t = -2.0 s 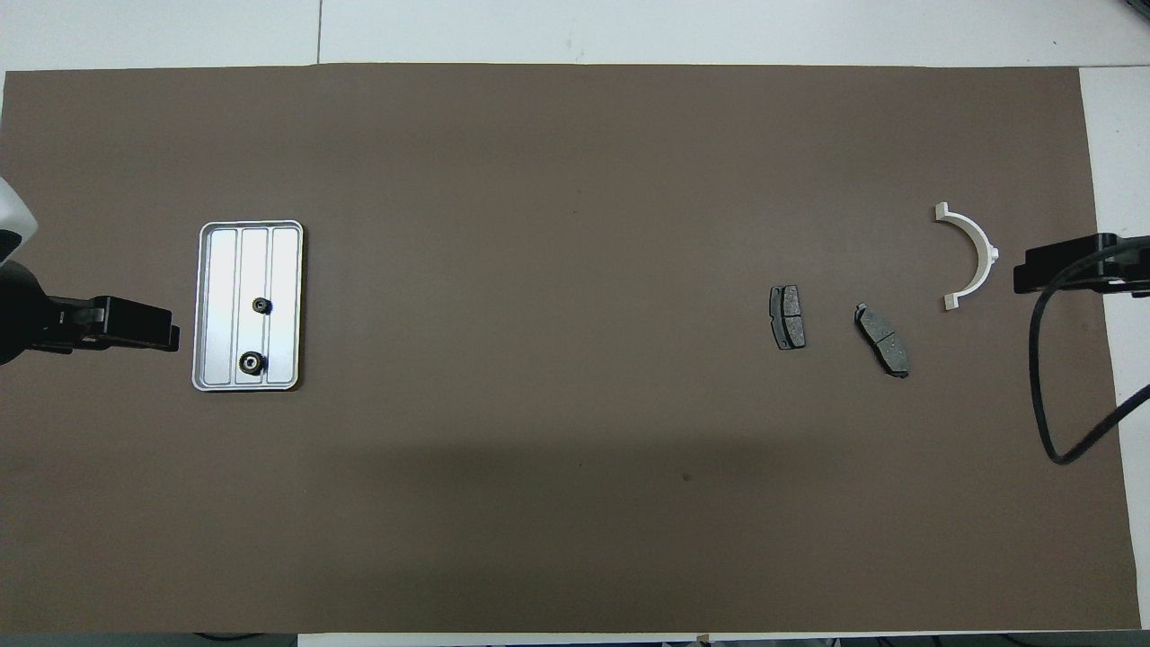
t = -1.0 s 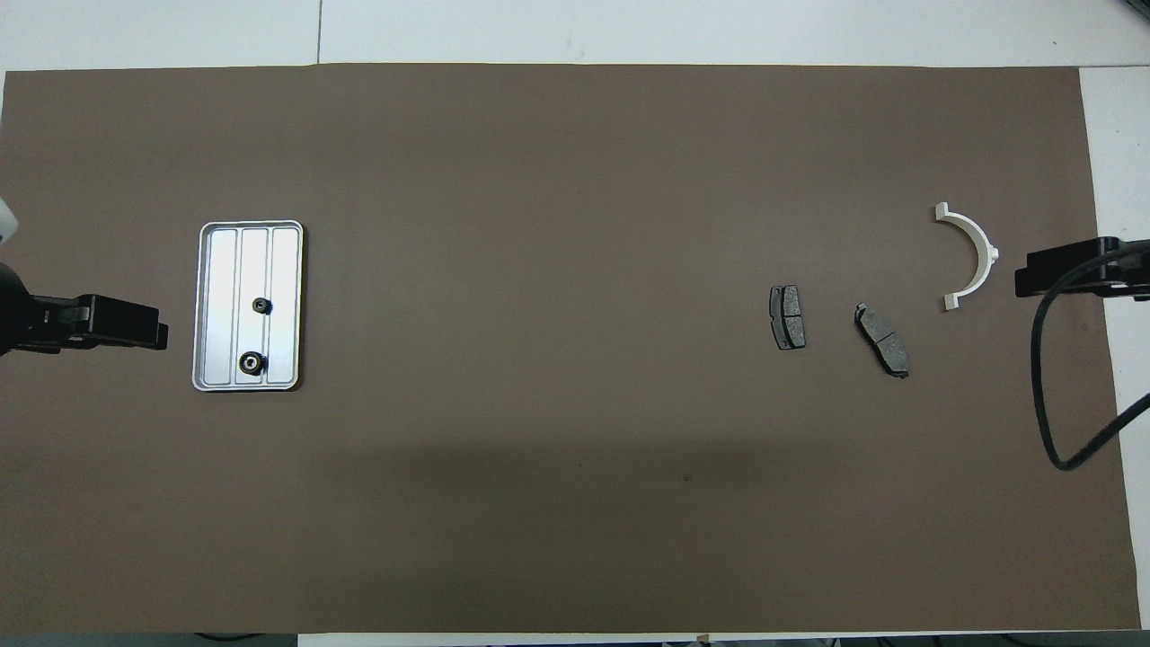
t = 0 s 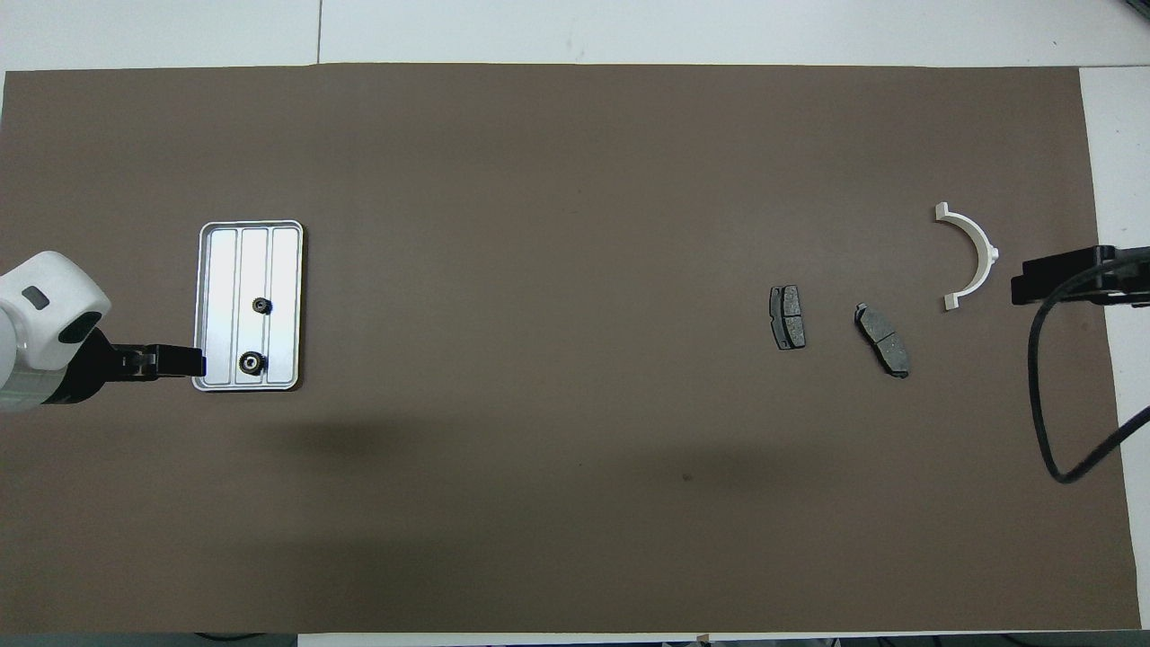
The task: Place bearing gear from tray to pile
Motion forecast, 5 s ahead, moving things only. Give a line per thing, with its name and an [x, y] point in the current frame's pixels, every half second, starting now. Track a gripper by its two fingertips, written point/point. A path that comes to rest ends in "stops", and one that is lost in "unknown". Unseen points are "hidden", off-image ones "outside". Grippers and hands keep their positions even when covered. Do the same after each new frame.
robot's left gripper: [197, 365]/[119, 370] [229, 370]/[156, 374] [250, 355]/[182, 358] [255, 348]/[189, 350] [262, 345]/[197, 347] [267, 350]/[204, 352] [272, 362]/[214, 364] [274, 366]/[216, 369] [277, 364]/[220, 367] [278, 363]/[221, 365] [266, 363]/[240, 364]

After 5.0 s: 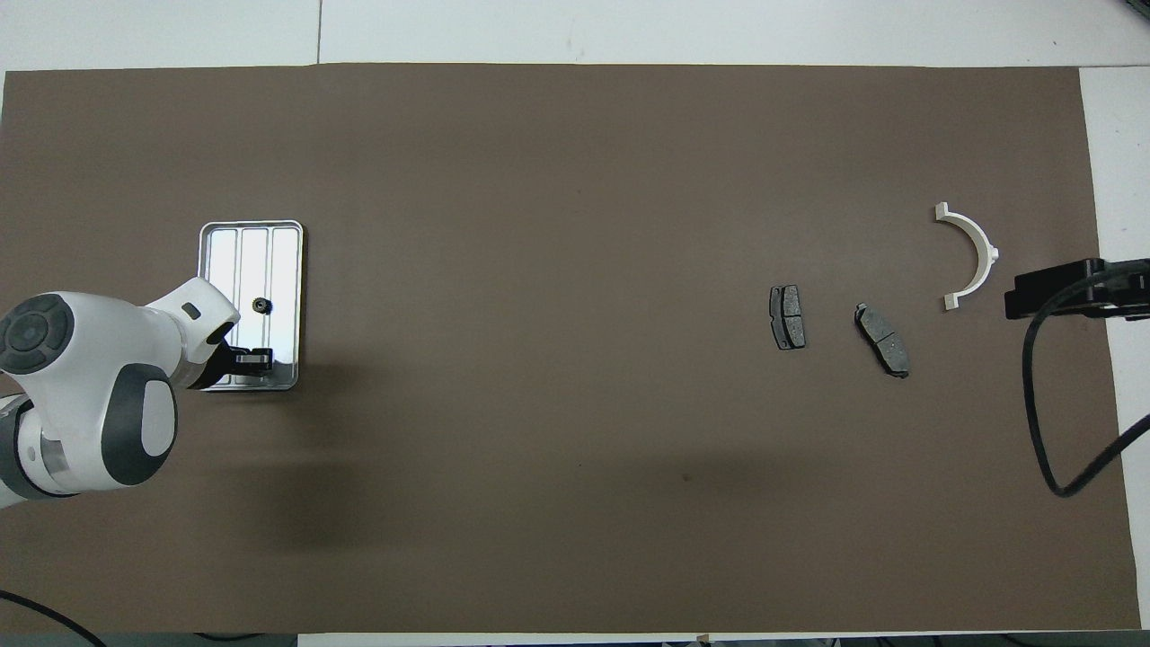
large black bearing gear: [252, 363] [250, 317] [438, 313] [552, 343] hidden hidden hidden [553, 345] stops
robot's left gripper: [264, 362]/[241, 363] [247, 322]/[222, 324] [432, 330]/[405, 334] [537, 353]/[512, 357] [561, 349]/[538, 353] [564, 345]/[541, 349] [565, 344]/[542, 348] [571, 329]/[509, 340] [377, 234]/[304, 243] [259, 228]/[188, 231] [280, 258]/[214, 261]
robot's right gripper: [1128, 306]/[1015, 305] [1140, 306]/[1026, 303] [1143, 306]/[1029, 303] [1148, 306]/[1034, 302] outside/[1035, 303] [1133, 312]/[1020, 309] [1106, 303]/[998, 302] [1075, 307]/[969, 304] [977, 305]/[877, 298] [760, 312]/[679, 299] [646, 321]/[578, 302]

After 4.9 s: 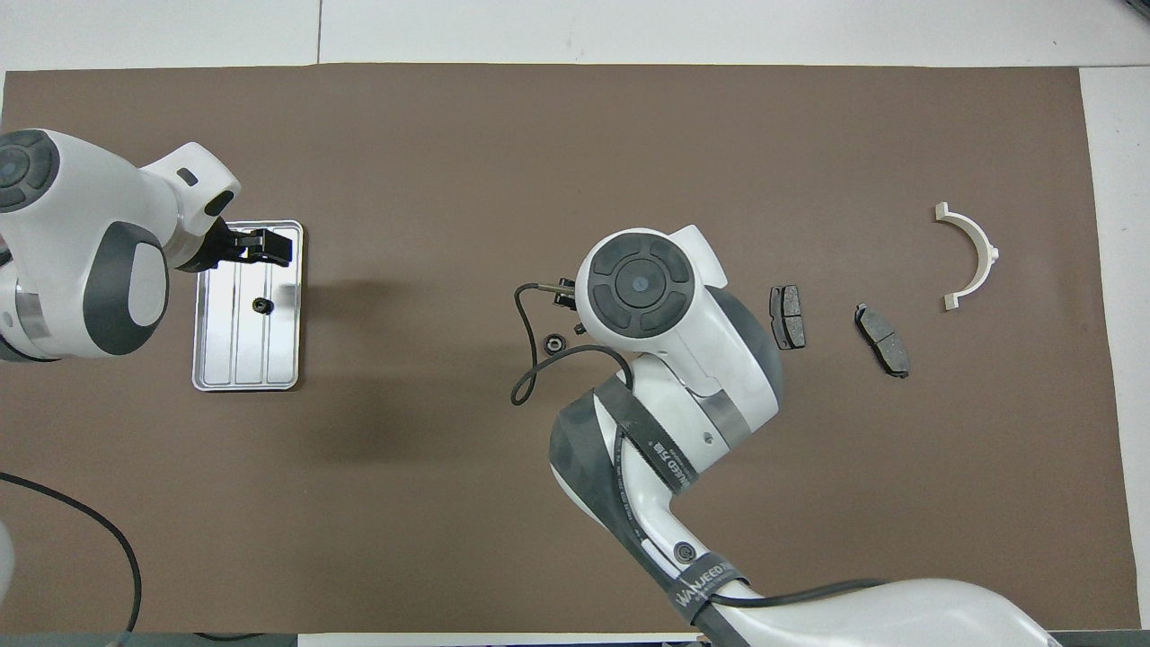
large black bearing gear: [553, 345] hidden hidden hidden hidden hidden hidden hidden [677, 226] [897, 193] [906, 197]
small black bearing gear: [261, 306] [261, 306] [261, 306] [261, 306] [261, 306] [261, 306] [261, 277] [364, 246] [410, 253] [536, 310] hidden
robot's left gripper: [280, 256]/[213, 258] [264, 266]/[198, 267] [262, 273]/[197, 274] [276, 296]/[214, 297] [274, 304]/[220, 304] [266, 304]/[240, 304] [261, 285]/[245, 285] [351, 254]/[333, 255] [377, 263]/[359, 265] [514, 326]/[497, 329] [536, 331]/[520, 335]
robot's right gripper: [658, 321]/[589, 303] [579, 315]/[518, 294] [573, 320]/[515, 296] [576, 352]/[520, 331] [579, 360]/[527, 343] [569, 355]/[533, 344] [561, 352]/[538, 345] [563, 349]/[542, 342] [678, 277]/[652, 272] [946, 198]/[918, 202] [920, 206]/[895, 209]

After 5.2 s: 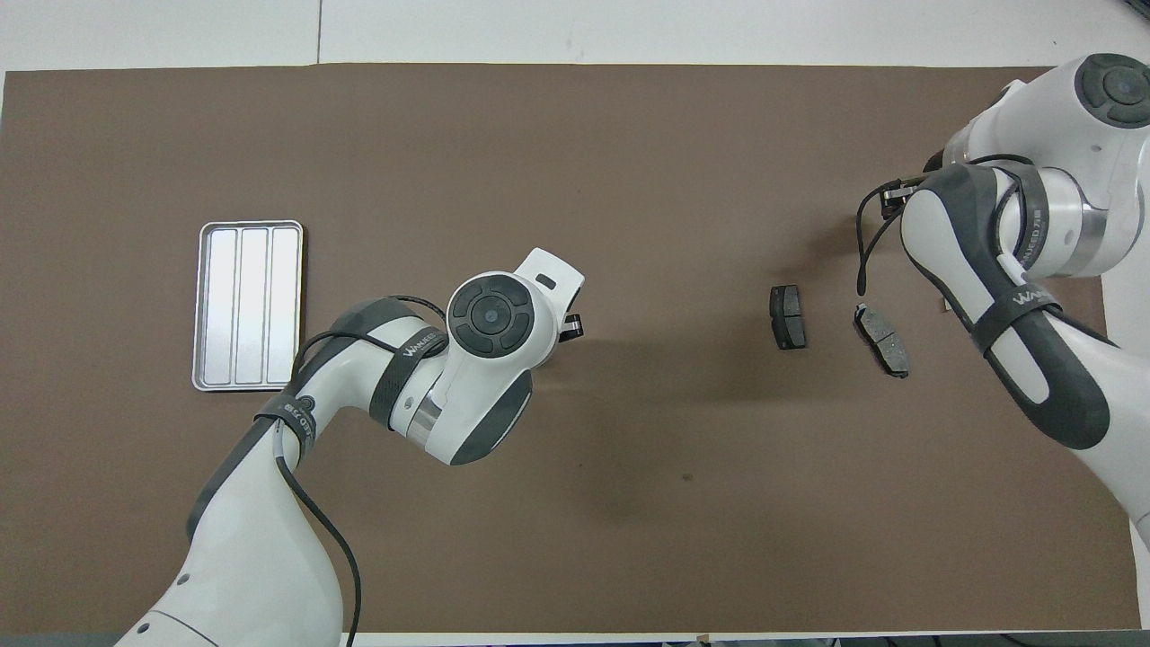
large black bearing gear: [893, 201] hidden hidden hidden hidden [870, 205] stops
robot's left gripper: [542, 335]/[526, 338] [553, 338]/[538, 341] [544, 307]/[484, 322] [313, 212]/[233, 221] [111, 277]/[4, 285] [133, 289]/[29, 295] [146, 314]/[43, 318] [151, 323]/[48, 326] stops
robot's right gripper: [914, 208]/[890, 211] [890, 211]/[867, 212] [885, 211]/[863, 212] [929, 202]/[862, 207] [764, 245]/[691, 224] [616, 310]/[554, 280] [571, 338]/[511, 315] [582, 355]/[524, 338] [569, 352]/[536, 342] [563, 346]/[548, 342] [576, 330]/[561, 325]

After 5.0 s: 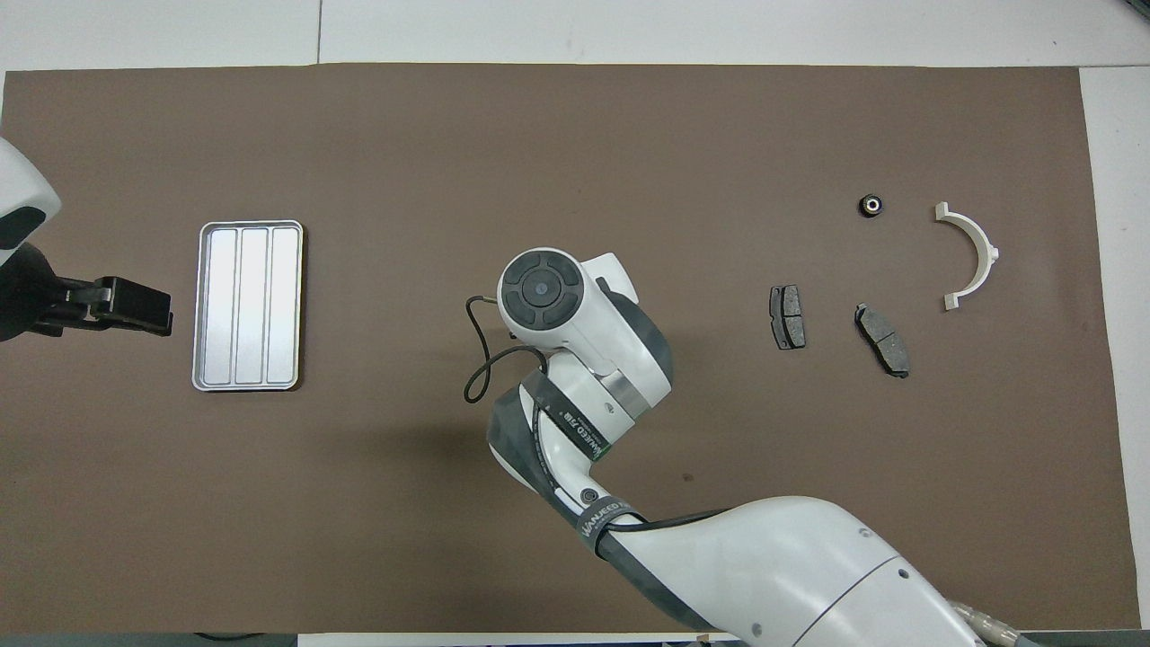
small black bearing gear: hidden [699, 193] [807, 194] [810, 208] hidden hidden [816, 219] stops
robot's right gripper: [574, 333]/[559, 328] [750, 216]/[732, 215] [853, 216]/[837, 216] [830, 223]/[814, 223] [834, 223]/[806, 224] [866, 212]/[802, 214] [886, 208]/[819, 210] [908, 205]/[838, 205] [1003, 231]/[914, 228] [1106, 305]/[994, 301] [1097, 330]/[987, 325]

